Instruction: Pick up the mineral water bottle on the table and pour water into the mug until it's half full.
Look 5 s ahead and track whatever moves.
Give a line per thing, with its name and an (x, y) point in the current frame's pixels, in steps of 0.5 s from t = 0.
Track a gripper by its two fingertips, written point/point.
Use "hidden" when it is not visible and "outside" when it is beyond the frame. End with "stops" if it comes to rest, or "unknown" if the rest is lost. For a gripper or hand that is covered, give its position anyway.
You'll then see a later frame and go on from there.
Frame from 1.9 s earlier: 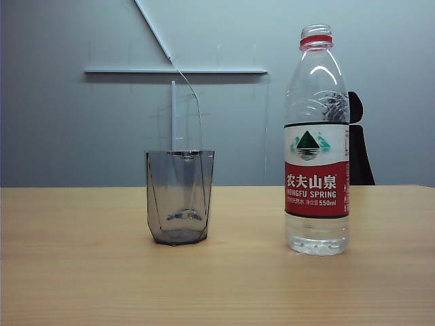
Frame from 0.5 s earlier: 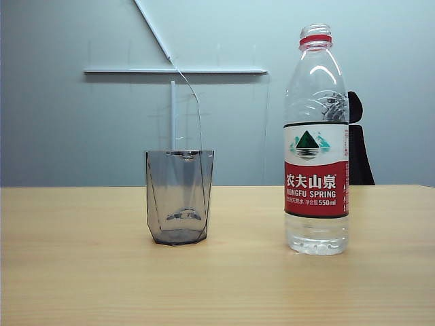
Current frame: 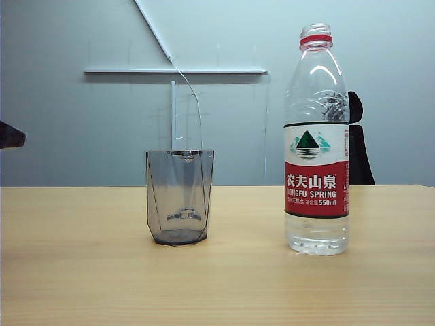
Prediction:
clear water bottle with red label: (317, 142) (317, 142) (317, 142) (317, 142) (317, 142) (317, 142) (317, 142) (308, 142) (305, 142) (304, 142) (299, 136)
robot's right gripper: outside outside outside outside (381, 108)/outside (346, 136)/(409, 142) (313, 162)/(375, 165) (267, 160)/(326, 163) (265, 172)/(324, 173) (269, 167)/(309, 168) (273, 167)/(303, 167)

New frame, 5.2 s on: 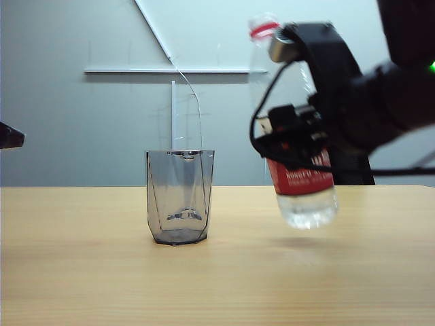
clear water bottle with red label: (288, 124) (267, 118) (275, 117) (281, 119) (284, 120) (278, 113) (272, 106) (272, 103) (276, 104) (284, 105) (286, 108)
robot's right gripper: (265, 157)/(293, 150) (255, 152)/(275, 134) (274, 149)/(285, 124) (288, 149)/(292, 121) (290, 149)/(290, 119) (287, 140)/(285, 111) (277, 135)/(275, 106) (280, 127)/(276, 98) (281, 127)/(278, 98) (292, 127)/(288, 99) (293, 131)/(289, 103)

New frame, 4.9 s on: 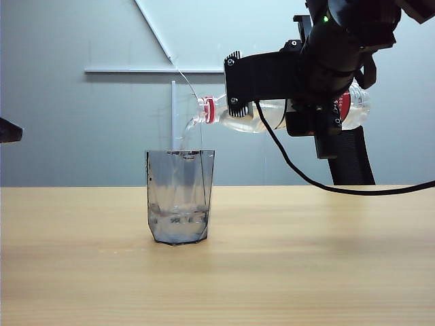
clear water bottle with red label: (286, 108) (287, 112) (287, 119) (279, 111) (302, 137) (311, 140) (311, 142) (311, 142) (315, 142) (308, 141) (313, 142)
robot's left gripper: (22, 135)/(22, 135) (22, 134)/(22, 134) (22, 134)/(22, 134) (22, 133)/(22, 133) (22, 133)/(22, 133) (22, 133)/(22, 133) (22, 133)/(22, 133) (8, 134)/(8, 134) (5, 127)/(5, 127) outside outside
robot's right gripper: (293, 131)/(289, 103) (294, 134)/(290, 106) (293, 148)/(294, 122) (274, 139)/(292, 121) (278, 159)/(304, 159) (284, 162)/(311, 165) (266, 161)/(325, 169) (267, 162)/(325, 170) (289, 147)/(349, 160) (275, 147)/(339, 162) (304, 140)/(371, 157)

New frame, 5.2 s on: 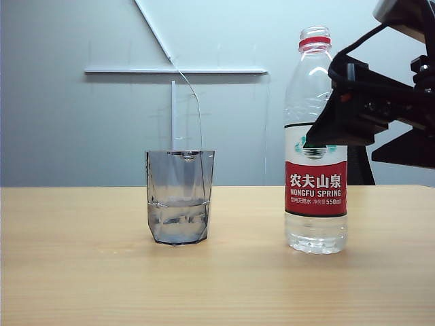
robot's right gripper: (310, 139)/(376, 156) (307, 109)/(369, 143) (393, 45)/(396, 48) (427, 52)/(428, 54) (427, 53)/(429, 54) (433, 55)/(434, 56) (433, 55)/outside (433, 56)/outside outside outside outside

